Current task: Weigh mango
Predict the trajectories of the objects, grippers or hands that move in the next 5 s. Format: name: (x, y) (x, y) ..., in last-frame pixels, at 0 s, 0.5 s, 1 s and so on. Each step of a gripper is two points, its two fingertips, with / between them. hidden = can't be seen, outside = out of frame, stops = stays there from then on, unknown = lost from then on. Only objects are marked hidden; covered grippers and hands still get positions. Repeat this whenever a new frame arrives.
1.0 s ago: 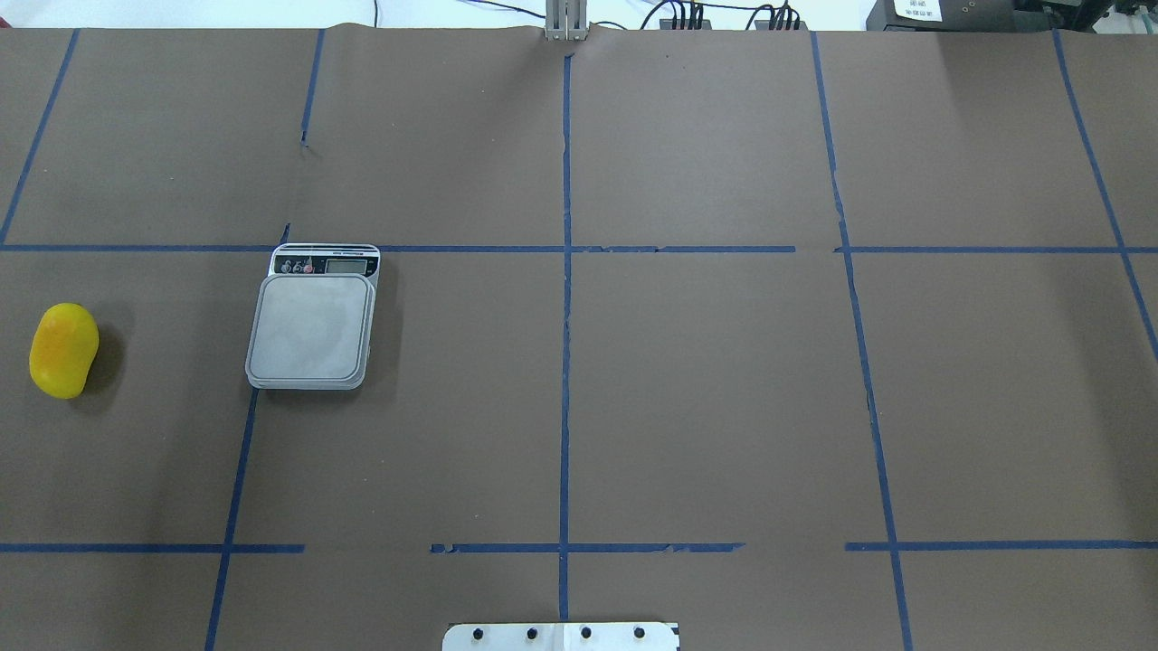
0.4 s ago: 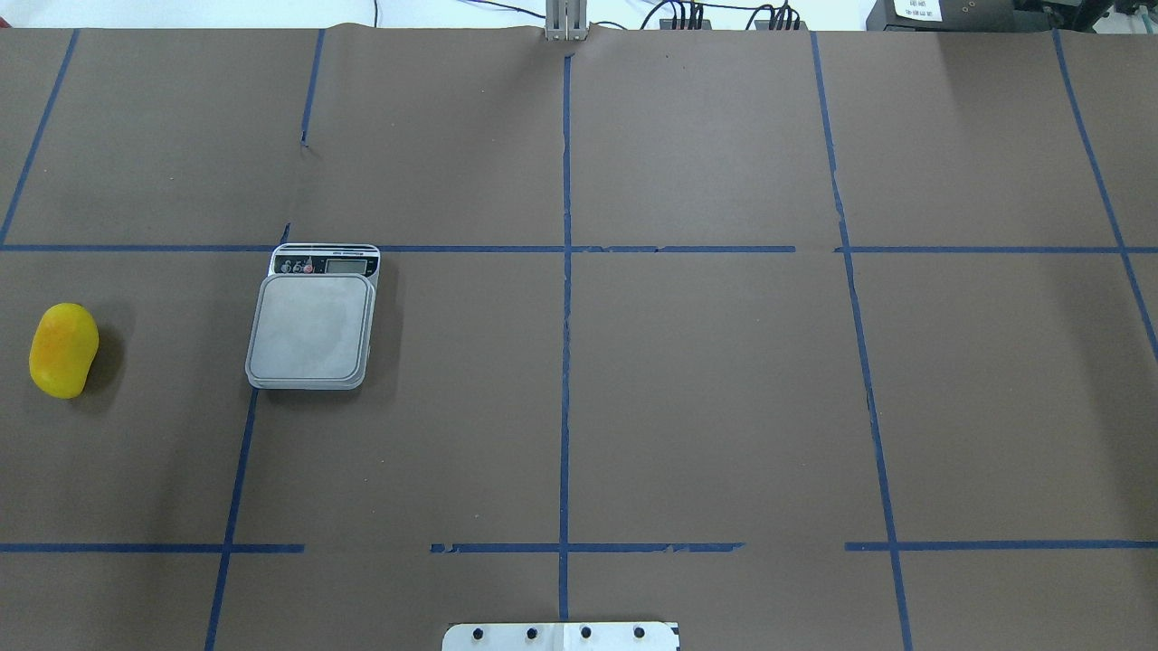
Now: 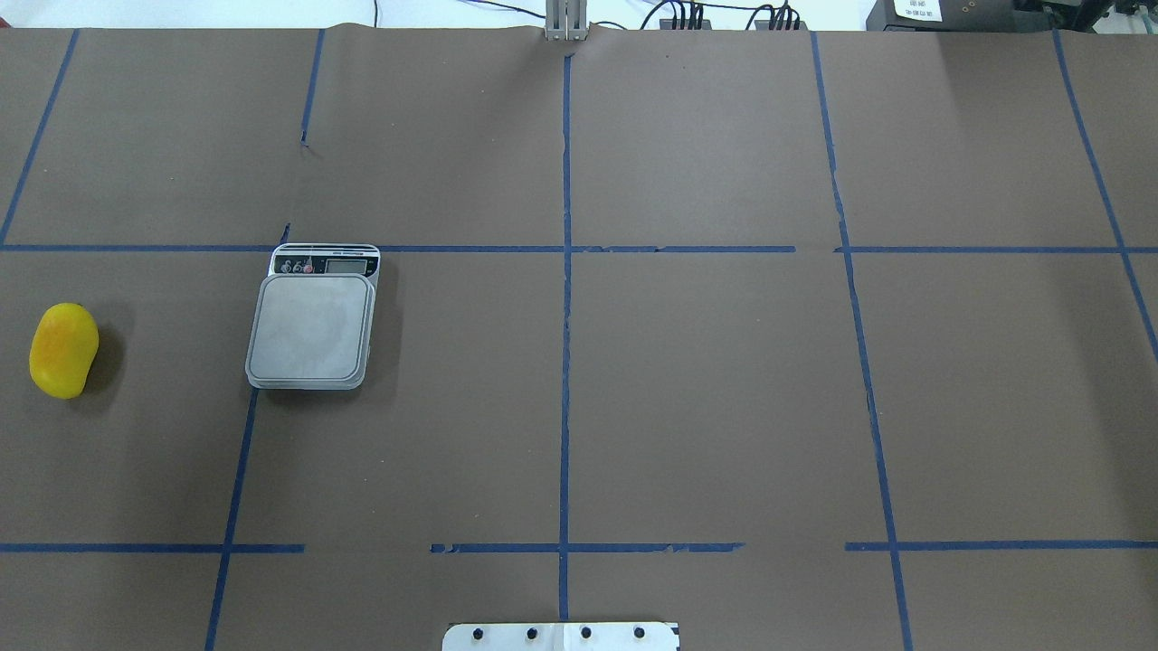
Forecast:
yellow mango: (63, 351) (63, 351) (63, 351) (63, 351) (63, 351) (63, 352) (43, 351) (64, 328) (180, 295) (265, 289) (294, 314)
robot's left gripper: outside outside (5, 307)/(71, 305) (35, 334)/(97, 334) (46, 350)/(107, 352) (53, 357)/(106, 358) (45, 363)/(85, 366) (18, 289)/(67, 292) (144, 249)/(193, 246) (262, 301)/(306, 296) (284, 328)/(327, 324)

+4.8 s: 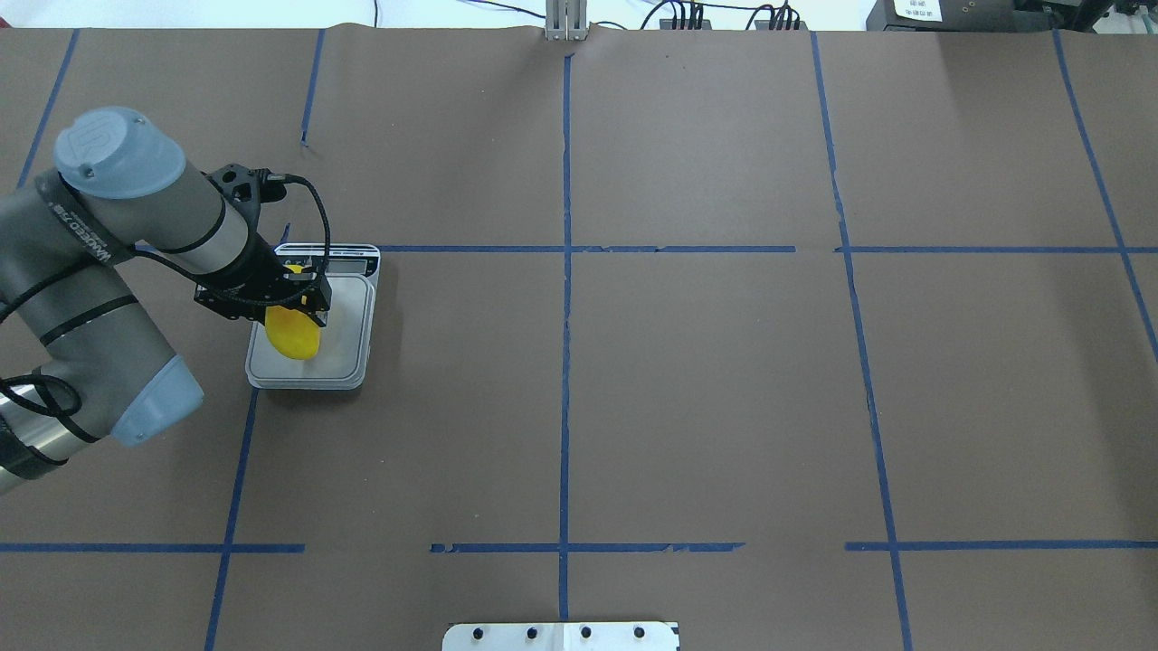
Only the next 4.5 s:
robot's left gripper: (281, 322)/(323, 319) (276, 326)/(339, 322) (233, 270)/(299, 266) (29, 170)/(104, 187) outside outside outside outside stops

